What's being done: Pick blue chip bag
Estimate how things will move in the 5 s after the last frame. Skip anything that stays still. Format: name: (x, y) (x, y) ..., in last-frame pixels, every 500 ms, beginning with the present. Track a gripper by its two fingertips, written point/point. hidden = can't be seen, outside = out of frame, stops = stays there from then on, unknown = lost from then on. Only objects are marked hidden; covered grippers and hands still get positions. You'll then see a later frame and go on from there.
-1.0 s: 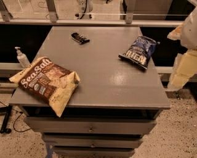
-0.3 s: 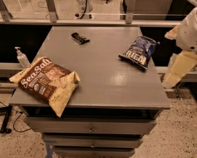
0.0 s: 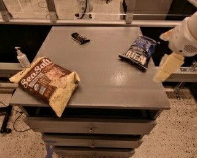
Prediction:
blue chip bag: (140, 52) (140, 52) (140, 52) (137, 49) (132, 47) (128, 39) (127, 32) (117, 32) (106, 32) (98, 33) (91, 34)
robot gripper: (155, 81)/(160, 37) (142, 72)/(151, 37) (134, 66)/(145, 40) (132, 58)/(139, 45) (130, 51)/(133, 46) (127, 41)/(130, 36) (127, 34)/(129, 29) (117, 34)/(119, 29) (106, 34)/(108, 30) (98, 34)/(99, 30) (91, 35)/(93, 31)

